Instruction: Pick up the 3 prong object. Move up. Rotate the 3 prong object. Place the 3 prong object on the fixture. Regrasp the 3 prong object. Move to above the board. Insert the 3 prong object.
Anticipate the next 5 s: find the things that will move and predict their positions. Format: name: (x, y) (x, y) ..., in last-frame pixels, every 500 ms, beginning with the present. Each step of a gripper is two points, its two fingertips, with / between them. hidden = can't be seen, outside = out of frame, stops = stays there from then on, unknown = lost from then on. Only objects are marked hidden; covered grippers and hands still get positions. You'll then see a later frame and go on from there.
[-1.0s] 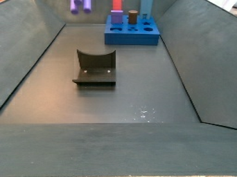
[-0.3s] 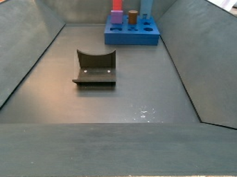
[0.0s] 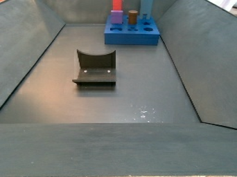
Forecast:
purple three-prong object: hidden hidden hidden hidden (129, 1) (129, 3) (129, 6) (128, 9) (130, 11) (132, 13) (132, 13)

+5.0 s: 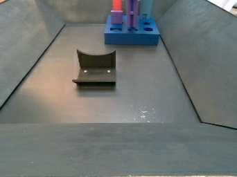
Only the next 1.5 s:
gripper: outside outside/(137, 2) (133, 1)/(138, 3) (134, 1)/(140, 3)

